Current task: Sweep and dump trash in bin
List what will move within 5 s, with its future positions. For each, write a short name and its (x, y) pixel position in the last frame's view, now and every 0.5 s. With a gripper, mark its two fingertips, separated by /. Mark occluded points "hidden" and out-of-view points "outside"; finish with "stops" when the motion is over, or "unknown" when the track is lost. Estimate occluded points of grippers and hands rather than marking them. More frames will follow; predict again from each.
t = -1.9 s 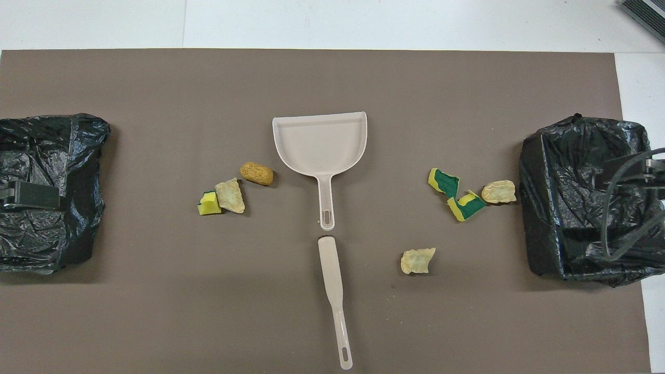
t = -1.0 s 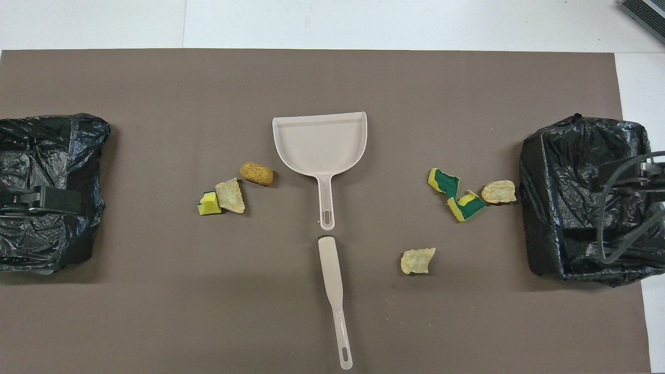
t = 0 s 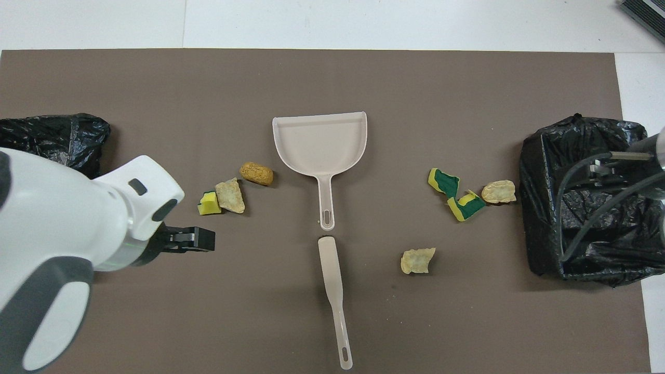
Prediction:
beige dustpan: (321, 153) (321, 153) (321, 153) (321, 153) (321, 153) (321, 153) (321, 153) (321, 153) (321, 153) (324, 151) (333, 147)
beige hand brush: (335, 298) (335, 298) (335, 298) (335, 298) (335, 298) (335, 298) (326, 296) (268, 279) (207, 260) (159, 218) (138, 199)
robot's left gripper: (205, 244)/(150, 245) (288, 271)/(237, 273) (358, 298)/(314, 300) (369, 324)/(330, 326) (369, 321)/(330, 324) (355, 325)/(333, 326) (336, 327)/(324, 328) (280, 328)/(267, 329) (217, 289)/(204, 291) (168, 245)/(154, 247) (143, 228)/(130, 230)
robot's right gripper: (611, 192)/(555, 188) (540, 171)/(491, 171) (463, 167)/(419, 165) (422, 179)/(380, 174) (420, 188)/(378, 182) (421, 188)/(379, 183) (419, 186)/(378, 181) (384, 193)/(344, 189) (344, 204)/(310, 204) (339, 202)/(326, 203) (357, 193)/(343, 196)

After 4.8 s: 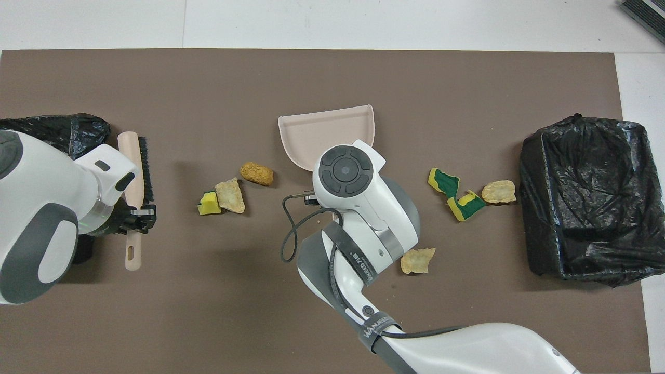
beige dustpan: (329, 149) (342, 142) (340, 161) (342, 176) (348, 190) (345, 197) (336, 202) (332, 200) (332, 198) (332, 199) (339, 198)
beige hand brush: (134, 196) (146, 204) (153, 210) (157, 209) (164, 207) (186, 206) (218, 205) (250, 210) (284, 224) (311, 231) (306, 229)
golden-brown nugget: (257, 173) (257, 173) (257, 173) (257, 173) (257, 173) (257, 173) (257, 171) (271, 163) (295, 164) (319, 170) (331, 169)
pale angular food scrap: (231, 195) (231, 195) (231, 195) (231, 195) (231, 195) (232, 195) (245, 187) (271, 182) (302, 185) (332, 191) (342, 187)
yellow sponge piece: (209, 204) (209, 204) (209, 204) (209, 204) (209, 204) (211, 204) (230, 203) (263, 204) (285, 207) hidden hidden
robot's left gripper: (145, 227)/(131, 229) (157, 232)/(145, 234) (166, 237)/(154, 241) (169, 234)/(157, 238) (175, 232)/(164, 235) (198, 230)/(187, 233) (232, 229)/(221, 232) (264, 233)/(254, 236) (298, 250)/(287, 252) (327, 259)/(316, 261) (325, 256)/(313, 257)
robot's right gripper: (344, 199)/(330, 200) (389, 182)/(378, 190) (396, 180)/(389, 192) (404, 180)/(401, 193) (408, 178)/(409, 191) (404, 186)/(404, 199) (396, 191)/(397, 204) (394, 194)/(394, 207) (393, 196)/(393, 209) (391, 198)/(390, 211) (401, 195)/(401, 208)

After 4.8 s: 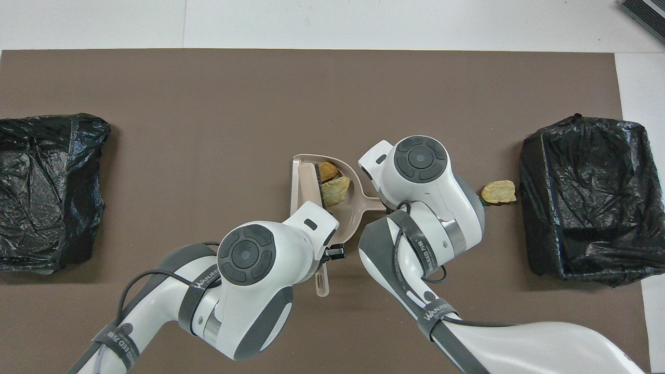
beige dustpan: (330, 201) (357, 192) (355, 194) (347, 205) (344, 208) (346, 208) (347, 208) (347, 208) (348, 208) (352, 206) (373, 195)
beige hand brush: (316, 226) (285, 235) (260, 220) (283, 226) (259, 232) (234, 229) (238, 234) (274, 246) (297, 252) (297, 260) (294, 274)
golden-brown nugget: (323, 172) (347, 162) (345, 165) (337, 175) (334, 178) (336, 178) (337, 179) (337, 179) (338, 178) (342, 176) (362, 164)
pale angular food scrap: (335, 191) (358, 180) (357, 182) (349, 191) (347, 193) (349, 194) (349, 194) (349, 194) (350, 194) (355, 192) (374, 181)
yellow sponge piece: hidden (300, 203) (276, 206) (258, 196) hidden (249, 202) (263, 205) (292, 213) (329, 225) (353, 230) (372, 219)
robot's left gripper: (328, 253)/(316, 255) (299, 264)/(286, 266) (275, 248)/(263, 252) (298, 252)/(287, 255) (266, 253)/(254, 257) (225, 246)/(214, 250) (246, 262)/(235, 264) (288, 273)/(277, 274) (308, 280)/(297, 280) (306, 288)/(295, 288) (303, 302)/(291, 303)
robot's right gripper: (393, 198)/(392, 211) (422, 183)/(422, 196) (420, 185)/(421, 198) (410, 192)/(411, 205) (408, 195)/(409, 208) (410, 195)/(411, 208) (410, 195)/(411, 208) (410, 195)/(411, 208) (411, 195)/(412, 208) (413, 196)/(414, 208) (436, 185)/(436, 199)

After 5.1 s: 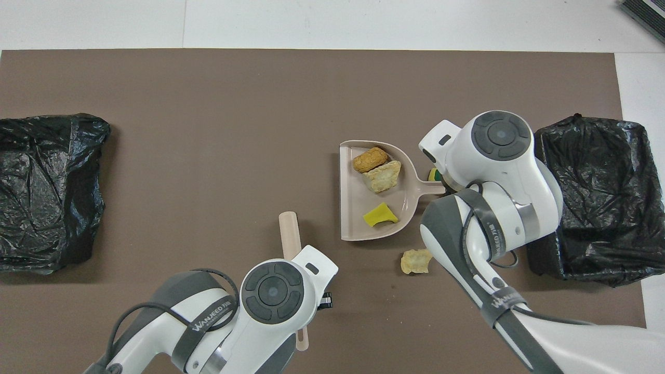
beige dustpan: (381, 190) (430, 163) (493, 133) (581, 163) (639, 193) (649, 207) (662, 199) (664, 189) (663, 184) (661, 183) (664, 174)
golden-brown nugget: (370, 159) (419, 132) (487, 100) (574, 130) (616, 160) (590, 174) (569, 165) stops
pale angular food scrap: (382, 177) (431, 151) (497, 122) (587, 152) (631, 180) (607, 197) (591, 201) stops
yellow sponge piece: (380, 215) (424, 190) (481, 163) (573, 192) (628, 218) (631, 229) (644, 222) (648, 216) (645, 215) (642, 215) (637, 212)
robot's left gripper: (305, 305)/(293, 306) (310, 312)/(299, 313) (310, 312)/(298, 313) (316, 310)/(293, 312) (321, 300)/(281, 306) (287, 267)/(246, 276) (219, 264)/(177, 271) (171, 254)/(129, 261) (116, 235)/(72, 236) (77, 203)/(25, 202) (67, 208)/(9, 210)
robot's right gripper: (447, 181)/(447, 194) (501, 161)/(500, 175) (572, 142)/(569, 156) outside outside outside outside outside outside outside outside

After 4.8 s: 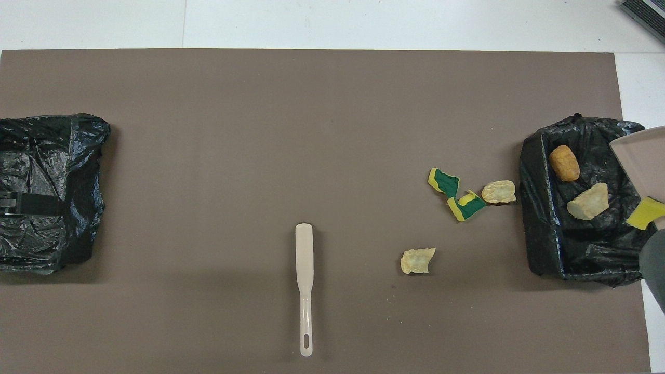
beige dustpan: (664, 176) (662, 171) (634, 183) (565, 189) (498, 167) (454, 147) (404, 141) (358, 142) (322, 139) stops
yellow sponge piece: (646, 213) (620, 209) hidden (619, 209) hidden hidden (619, 209) stops
robot's left gripper: (58, 207)/(1, 207) (69, 205)/(11, 207) (60, 221)/outside stops
robot's right gripper: outside outside outside (664, 189)/(663, 207) (574, 195)/(567, 210) (505, 200)/(491, 208) (432, 203)/(417, 206) (367, 200)/(353, 200) (330, 190)/(314, 189) (345, 185)/(306, 182) (360, 211)/(316, 210)

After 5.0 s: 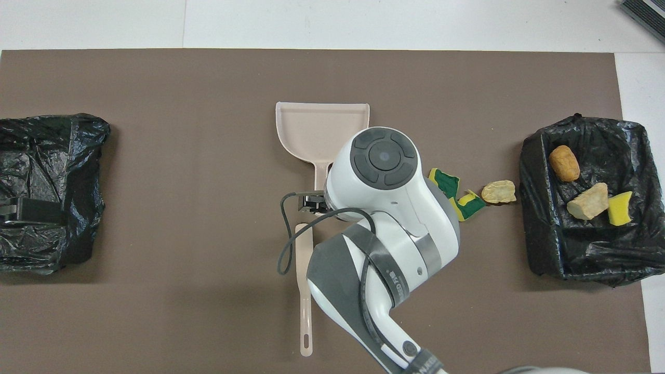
beige hand brush: (304, 286) (304, 286) (304, 286) (304, 286) (304, 286) (305, 287) (335, 283) (380, 272) (448, 249) (506, 227) (530, 214)
robot's left gripper: (60, 218)/outside (61, 217)/outside (74, 191)/(14, 195) (147, 166)/(94, 169) (182, 154)/(131, 157) (233, 152)/(184, 155) (285, 143)/(241, 148) (307, 145)/(266, 149) (329, 161)/(288, 163) (345, 182)/(306, 181) (338, 194)/(308, 192)
robot's right gripper: (359, 209)/(316, 208) (350, 262)/(307, 265) (325, 298)/(285, 300) (319, 310)/(291, 312) (320, 315)/(298, 316) (318, 318)/(303, 318) (331, 316)/(320, 315) (382, 305)/(369, 303) (449, 275)/(436, 272) (516, 252)/(503, 251) (543, 237)/(531, 238)

